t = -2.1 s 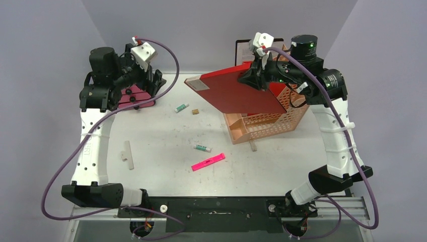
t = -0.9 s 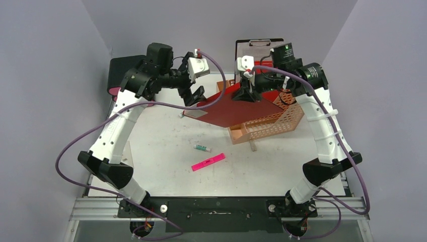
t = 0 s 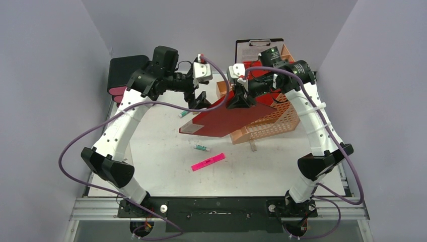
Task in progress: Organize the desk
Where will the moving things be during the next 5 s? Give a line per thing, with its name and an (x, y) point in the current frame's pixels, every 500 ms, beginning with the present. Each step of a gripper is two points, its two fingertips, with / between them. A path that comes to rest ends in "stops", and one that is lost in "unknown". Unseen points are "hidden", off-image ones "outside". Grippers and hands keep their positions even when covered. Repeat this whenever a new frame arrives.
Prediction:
red folder: (228, 115) (227, 110) (226, 110) (225, 109) (227, 87) (243, 74) (254, 69) (264, 69) (273, 73) (274, 76) (271, 80)
robot's left gripper: (209, 84)/(212, 105) (214, 91)/(215, 113) (218, 98)/(218, 114) (219, 102)/(219, 106) (220, 83)/(221, 86) (232, 66)/(233, 69) (237, 58)/(239, 61) (253, 66)/(254, 68) (260, 65)/(261, 67) (261, 68)/(262, 71) (260, 68)/(261, 73)
robot's right gripper: (226, 106)/(226, 103) (222, 104)/(222, 101) (222, 100)/(221, 97) (222, 100)/(221, 93) (243, 70)/(253, 49) (270, 66)/(283, 46) (280, 68)/(293, 51) (281, 67)/(295, 50) (281, 72)/(293, 54) (280, 73)/(292, 56) (279, 76)/(291, 58)

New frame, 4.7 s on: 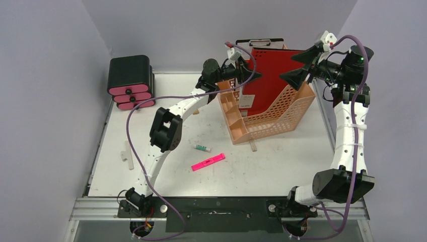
robot's left gripper: (261, 71)/(262, 73) (258, 68)/(260, 72) (258, 67)/(260, 77) (260, 52)/(263, 64) (265, 61)/(266, 64) (263, 51)/(264, 53) (264, 50)/(265, 53) (264, 54)/(265, 56) (264, 53)/(265, 56) (258, 53)/(259, 55) (257, 54)/(258, 56)
robot's right gripper: (280, 74)/(291, 57) (279, 76)/(291, 58) (280, 76)/(293, 58) (280, 80)/(292, 62) (280, 81)/(292, 63) (280, 81)/(292, 63) (280, 80)/(292, 62) (280, 81)/(292, 64) (279, 82)/(291, 65) (282, 72)/(297, 56) (298, 50)/(314, 45)

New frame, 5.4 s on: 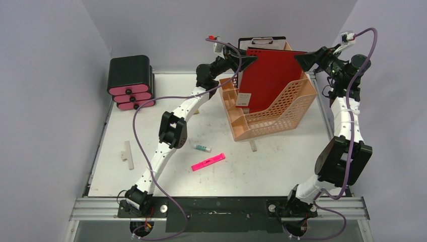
red folder: (269, 80) (268, 80) (267, 80) (267, 79) (270, 78) (272, 78) (274, 78) (275, 79) (277, 80) (278, 82) (276, 86)
robot's left gripper: (256, 54)/(257, 56) (255, 53)/(255, 55) (254, 52)/(255, 55) (253, 52)/(254, 54) (254, 53)/(255, 55) (257, 55)/(257, 57) (258, 56)/(259, 59) (259, 57)/(260, 59) (259, 60)/(260, 62) (260, 64)/(261, 70) (257, 66)/(257, 78)
robot's right gripper: (296, 56)/(308, 53) (292, 59)/(302, 53) (294, 63)/(295, 62) (294, 60)/(295, 59) (295, 57)/(297, 56) (297, 55)/(299, 54) (298, 55)/(300, 54) (299, 54)/(300, 53) (299, 53)/(301, 52) (300, 56)/(304, 55) (320, 59)/(333, 58)

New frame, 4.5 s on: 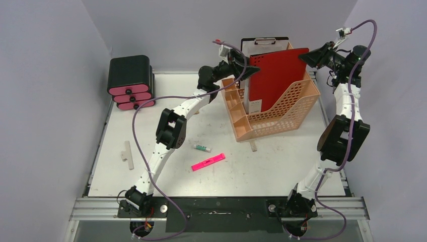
red folder: (278, 82) (276, 86) (276, 88) (276, 88) (276, 85) (280, 79) (293, 73) (298, 70) stops
orange mesh file organizer: (272, 102) (272, 102) (272, 102) (272, 102) (271, 98) (275, 90) (287, 84) (292, 82) stops
black clipboard with paper: (265, 68) (265, 68) (265, 68) (265, 68) (265, 66) (272, 62) (287, 56) (292, 54) stops
red folder: hidden (275, 85) (275, 85) (275, 85) (276, 82) (280, 77) (293, 70) (298, 68) stops
robot's left gripper: (260, 63)/(261, 68) (258, 67)/(258, 79) (225, 54)/(228, 66) (181, 98)/(193, 112) (157, 104)/(172, 117) (157, 105)/(172, 118) (155, 107)/(170, 118) (154, 109)/(169, 120) (154, 110)/(168, 121) (152, 111)/(167, 121) (151, 112)/(165, 121)
robot's right gripper: (300, 55)/(302, 54) (319, 59)/(332, 59) (316, 69)/(335, 65) (307, 85)/(323, 82) (307, 85)/(314, 84) (312, 82)/(318, 82) (326, 77)/(333, 77) (329, 74)/(347, 71) (283, 72)/(299, 62) (268, 106)/(272, 102) (271, 106)/(274, 104)

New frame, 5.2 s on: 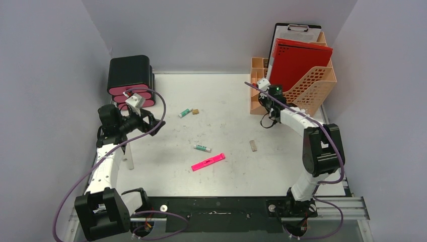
black and pink drawer unit: (131, 82) (131, 82) (131, 82) (131, 82) (131, 82) (131, 82) (132, 82) (132, 82) (139, 83) (153, 84) (160, 86)
pink drawer with black knob: (129, 82) (129, 82) (129, 82) (129, 82) (129, 82) (129, 82) (130, 82) (130, 82) (136, 83) (150, 84) (157, 86)
robot's left gripper: (151, 112)/(165, 121) (151, 112)/(165, 121) (145, 110)/(160, 117) (121, 92)/(141, 94) (117, 87)/(136, 87) (105, 62)/(125, 60) (106, 67)/(123, 62) (109, 71)/(125, 65) (113, 69)/(128, 65) (131, 69)/(146, 65) (134, 74)/(150, 68)
robot's right gripper: (272, 106)/(275, 104) (276, 106)/(279, 104) (270, 105)/(284, 96) (257, 106)/(271, 89) (252, 118)/(264, 101) (252, 119)/(263, 102) stops

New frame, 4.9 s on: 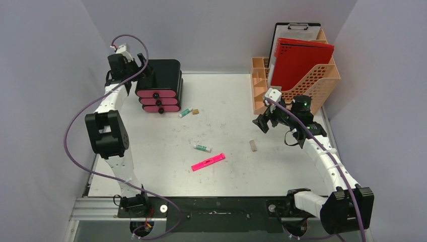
black and pink drawer unit: (160, 86) (160, 86) (160, 86) (160, 85) (161, 84) (163, 80) (165, 75) stops
pink drawer with black knob: (157, 86) (157, 86) (157, 86) (157, 86) (158, 85) (159, 80) (159, 77) (158, 83) (156, 88) (156, 91) (155, 92)
robot's left gripper: (137, 74)/(152, 68) (134, 79)/(152, 77) (146, 101)/(164, 102) (149, 100)/(164, 100) (152, 94)/(161, 94) (152, 87)/(159, 87) (154, 82)/(159, 82) (152, 88)/(157, 88) (147, 98)/(152, 98) (141, 100)/(154, 100) (124, 107)/(143, 106)
robot's right gripper: (253, 120)/(265, 104) (253, 120)/(265, 104) (254, 119)/(266, 104) (254, 120)/(266, 104) (254, 120)/(266, 104) (254, 120)/(266, 104) (254, 119)/(266, 104) (254, 119)/(266, 104) (250, 122)/(261, 106) (243, 132)/(250, 114) (212, 151)/(211, 132)

